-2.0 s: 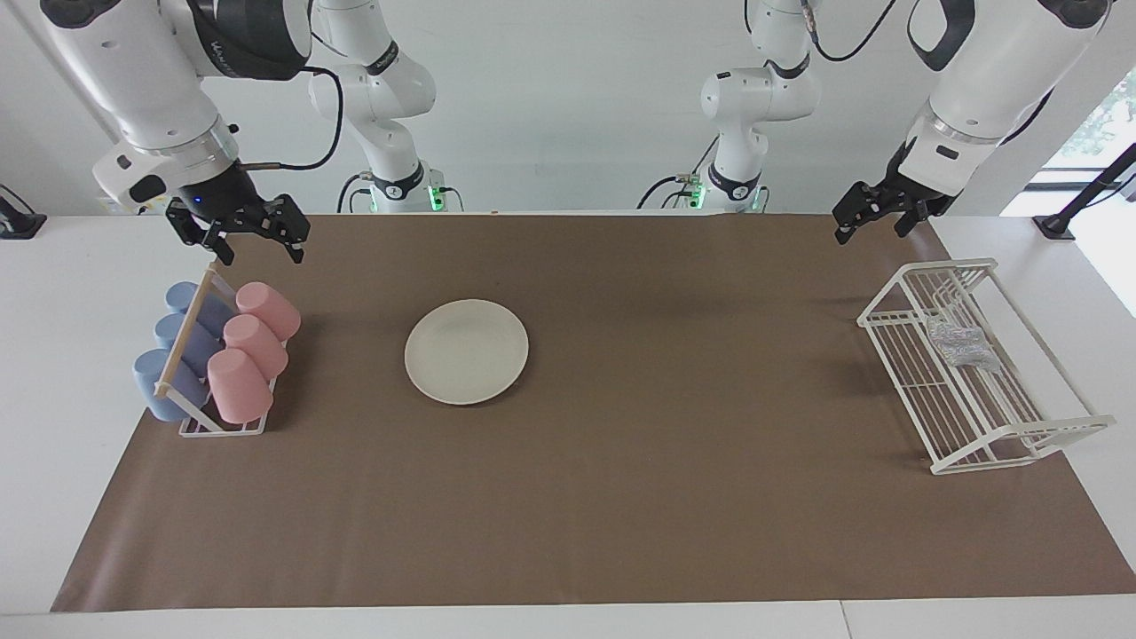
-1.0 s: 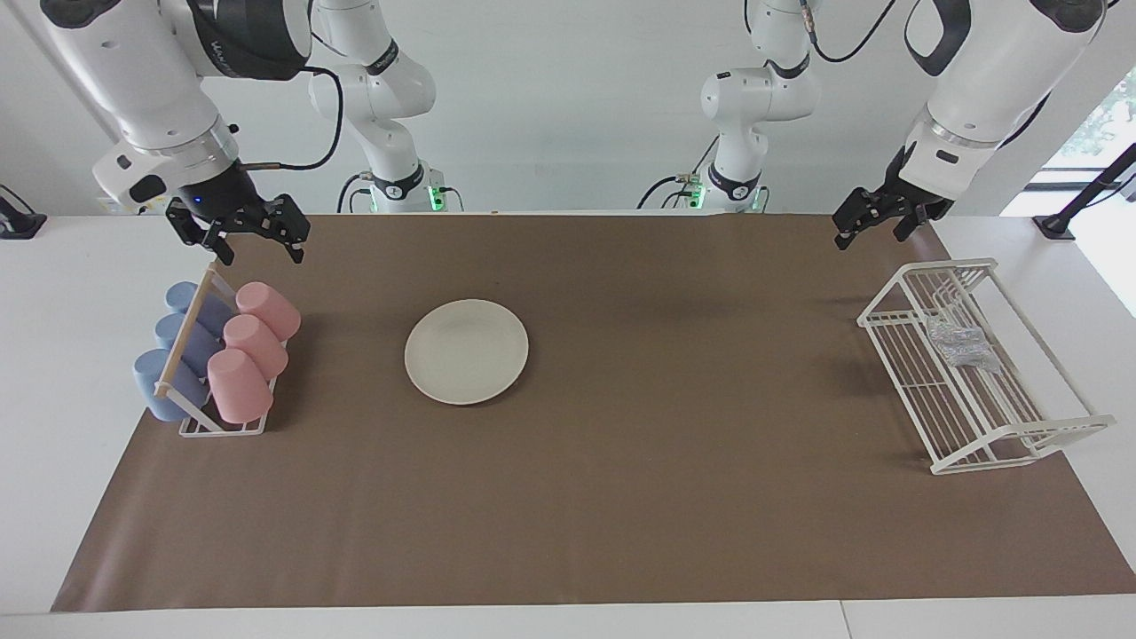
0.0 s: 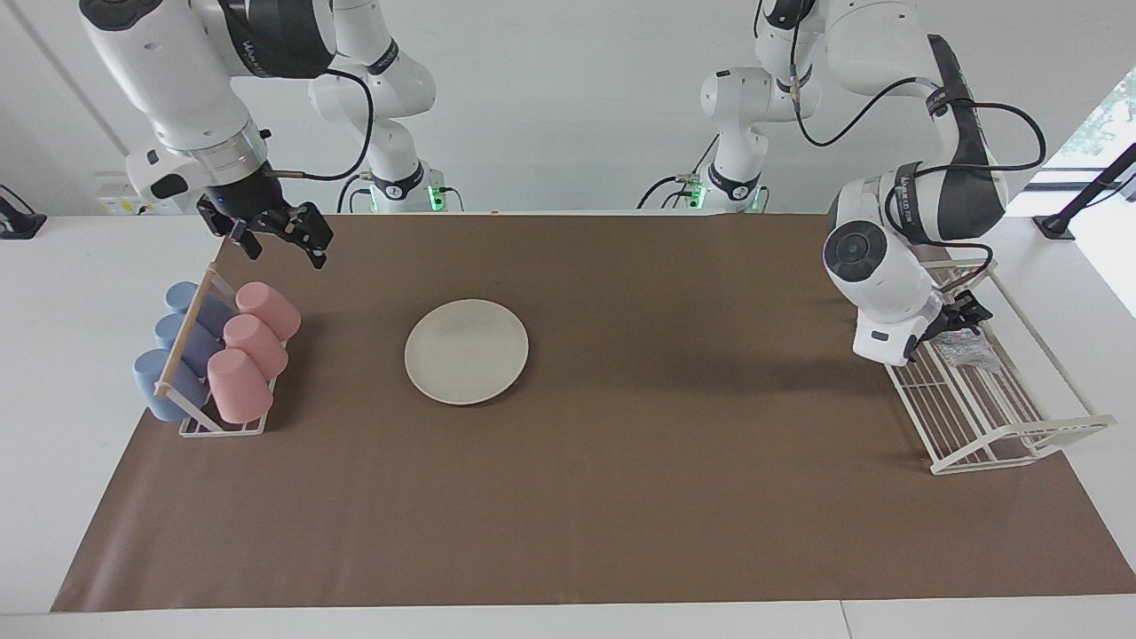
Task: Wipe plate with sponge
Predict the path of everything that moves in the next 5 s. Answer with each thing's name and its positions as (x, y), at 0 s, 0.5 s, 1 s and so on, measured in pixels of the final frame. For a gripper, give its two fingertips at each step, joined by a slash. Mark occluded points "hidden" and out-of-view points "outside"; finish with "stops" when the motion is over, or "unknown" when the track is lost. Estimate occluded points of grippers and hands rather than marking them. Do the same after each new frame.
silvery mesh sponge: (964, 346) (964, 346) (964, 346) (967, 350) (963, 343) (910, 314) (799, 295) (701, 274) (640, 258) (620, 254) (615, 255)
robot's left gripper: (915, 355)/(974, 329) (918, 362)/(971, 339) (927, 350)/(968, 332) (946, 344)/(950, 342) (956, 337)/(960, 335) (887, 304)/(891, 303) (800, 281)/(803, 280) (710, 267)/(711, 268) (647, 243)/(648, 246) (628, 236)/(629, 238) (629, 238)/(629, 240)
robot's right gripper: (259, 256)/(319, 265) (299, 249)/(353, 266) (329, 238)/(367, 269) (336, 239)/(363, 277) (334, 249)/(359, 286) (348, 247)/(371, 285) (393, 244)/(416, 282) (462, 224)/(491, 263) (519, 230)/(545, 273) (565, 227)/(594, 268) (588, 227)/(613, 269)

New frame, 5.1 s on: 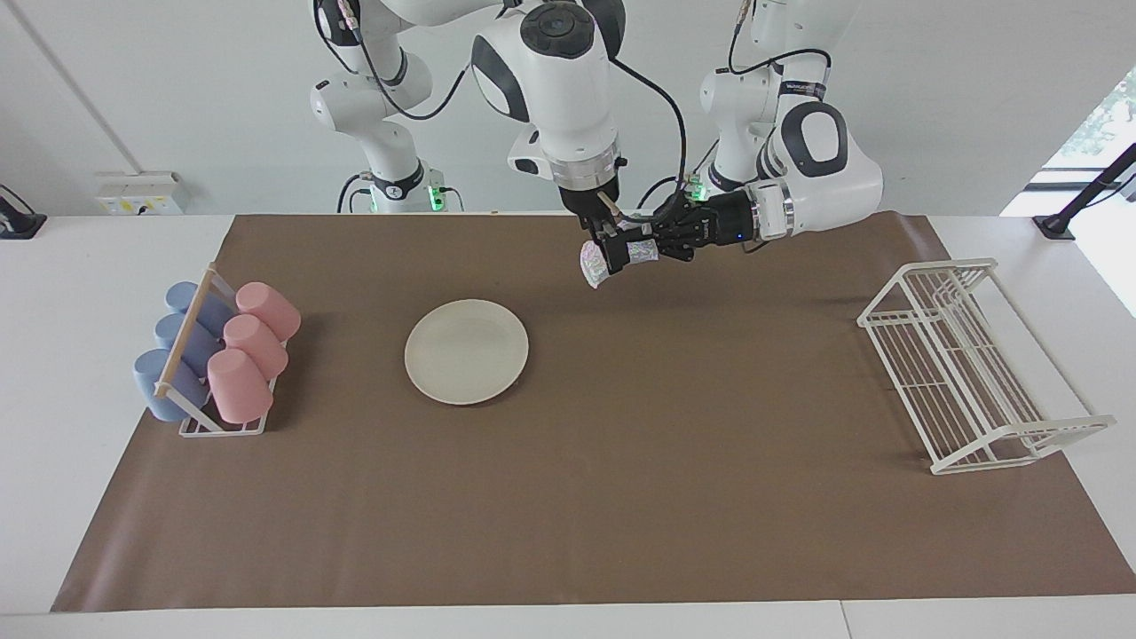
silvery mesh sponge: (614, 256) (614, 256) (613, 256) (605, 260) (572, 282) (514, 326) (502, 345) (492, 348) (466, 350) (444, 353) (455, 350)
robot's left gripper: (629, 238)/(629, 240) (629, 239)/(629, 242) (627, 240)/(627, 242) (625, 239)/(626, 241) (621, 225)/(625, 247) (648, 217)/(657, 250) (695, 235)/(724, 257) (753, 250)/(802, 256) (803, 231)/(860, 230) stops
robot's right gripper: (590, 230)/(615, 271) (597, 232)/(621, 272) (603, 248)/(612, 263) (606, 255)/(609, 259) (544, 300)/(547, 305) (495, 337)/(496, 341) (494, 349)/(495, 353) (485, 353)/(486, 357) (461, 352)/(463, 356) (432, 359)/(434, 362) (453, 353)/(455, 357)

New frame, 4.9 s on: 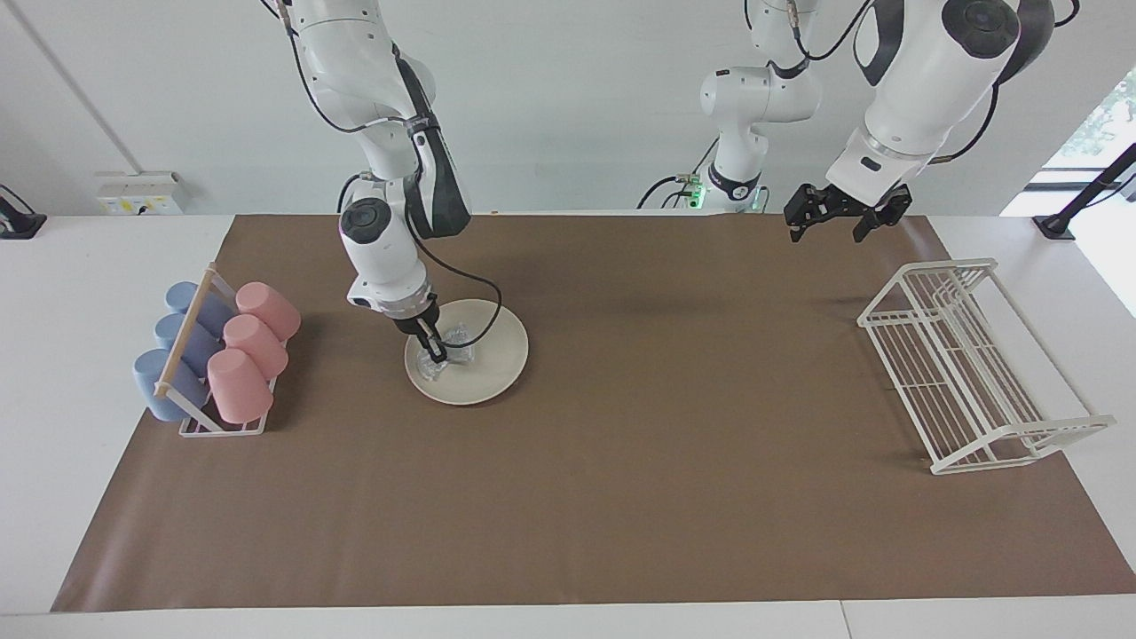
silvery mesh sponge: (446, 353) (484, 341) (465, 348) (454, 352) (491, 339) (515, 324) (564, 281) (587, 256) stops
robot's left gripper: (798, 236)/(856, 236) (807, 238)/(865, 236) (823, 238)/(879, 235) (823, 236)/(880, 233) (823, 236)/(880, 233) (823, 236)/(880, 233) (819, 228)/(877, 225) (788, 226)/(840, 230) (709, 225)/(739, 243) (655, 219)/(668, 250) (611, 223)/(625, 253)
robot's right gripper: (440, 357)/(442, 360) (487, 343)/(488, 347) (469, 350)/(470, 354) (442, 358)/(444, 362) (490, 342)/(491, 346) (505, 331)/(507, 335) (556, 287)/(557, 291) (584, 256)/(586, 260) stops

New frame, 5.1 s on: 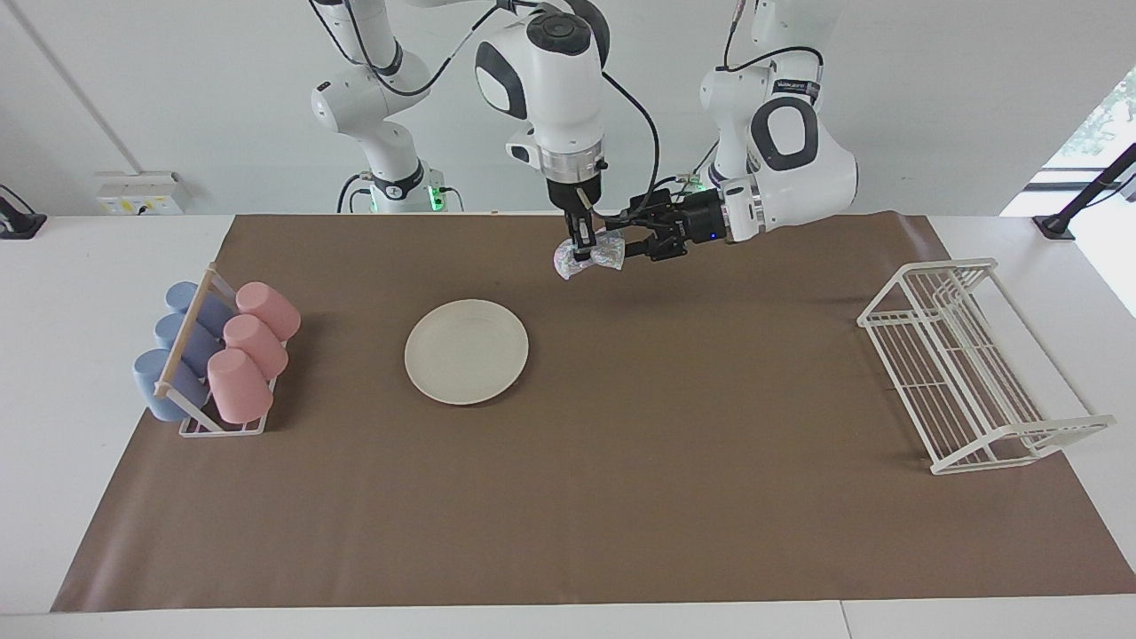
silvery mesh sponge: (589, 254) (588, 256) (588, 256) (597, 259) (639, 285) (715, 306) (793, 310) (866, 300) (926, 303) (974, 325) (977, 342)
robot's left gripper: (608, 224)/(621, 252) (602, 234)/(605, 242) (603, 238)/(604, 239) (606, 239)/(607, 241) (646, 264)/(647, 266) (719, 288)/(722, 288) (794, 288)/(798, 288) (857, 278)/(861, 277) (907, 286)/(911, 284) (957, 315)/(960, 313) (955, 329)/(958, 328)
robot's right gripper: (582, 255)/(583, 259) (580, 256)/(582, 260) (580, 256)/(582, 261) (557, 247)/(575, 281) (448, 280)/(491, 305) (331, 288)/(391, 289) (261, 260)/(322, 259) (277, 249)/(338, 246) (263, 247)/(324, 245) (253, 243)/(314, 242) (241, 248)/(303, 248)

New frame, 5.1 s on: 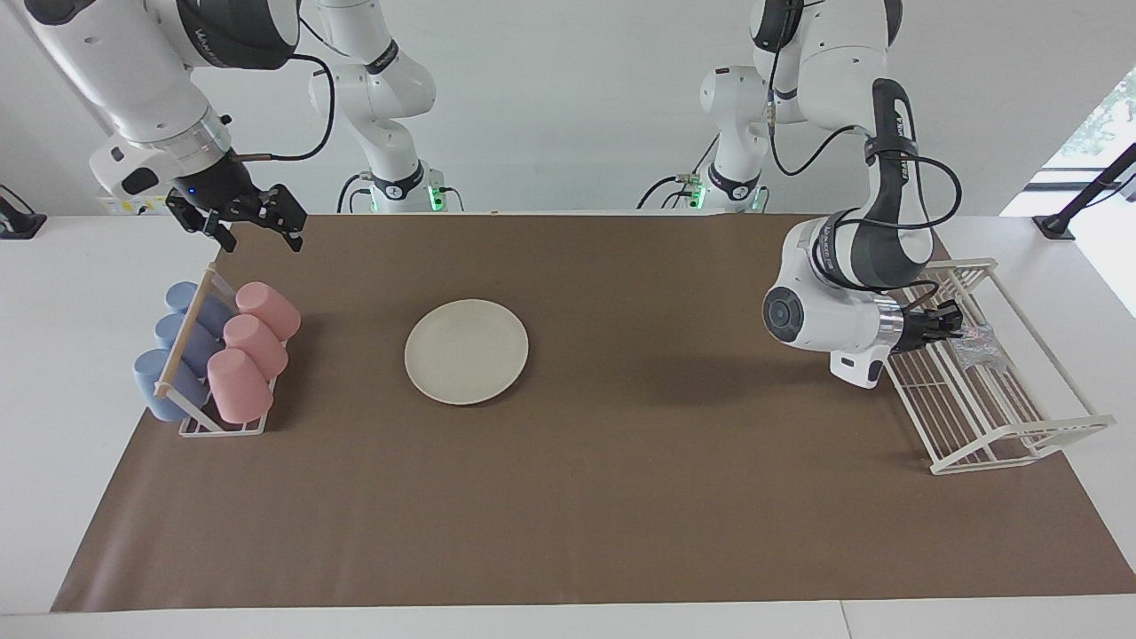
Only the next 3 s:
robot's left gripper: (955, 333)/(958, 331) (947, 339)/(959, 332) (926, 346)/(964, 326) (891, 338)/(947, 308) (866, 299)/(919, 276) (848, 229)/(906, 220) (837, 239)/(894, 235)

